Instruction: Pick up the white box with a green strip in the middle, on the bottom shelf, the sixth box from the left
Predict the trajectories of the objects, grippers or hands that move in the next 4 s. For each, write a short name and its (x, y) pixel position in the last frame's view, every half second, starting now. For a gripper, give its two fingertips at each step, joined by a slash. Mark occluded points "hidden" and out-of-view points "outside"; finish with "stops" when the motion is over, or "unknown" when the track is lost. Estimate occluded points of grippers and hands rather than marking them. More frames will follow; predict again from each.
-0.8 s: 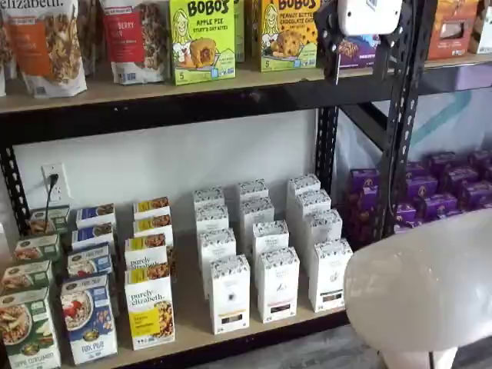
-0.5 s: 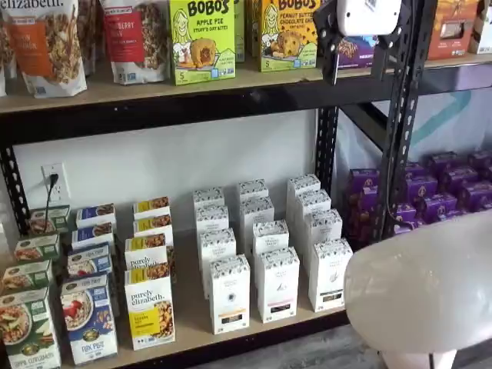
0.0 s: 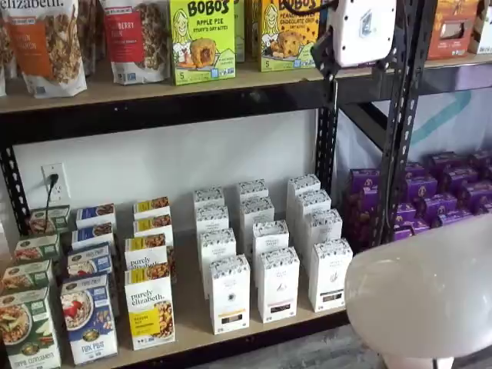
white gripper with black fingers: (334, 109)/(379, 98) (326, 155)/(369, 144) (317, 201)/(357, 189) (317, 220)/(355, 208) (317, 238)/(353, 227) (314, 252)/(348, 241) (310, 254)/(342, 245) (312, 254)/(343, 245) (315, 251)/(346, 243)

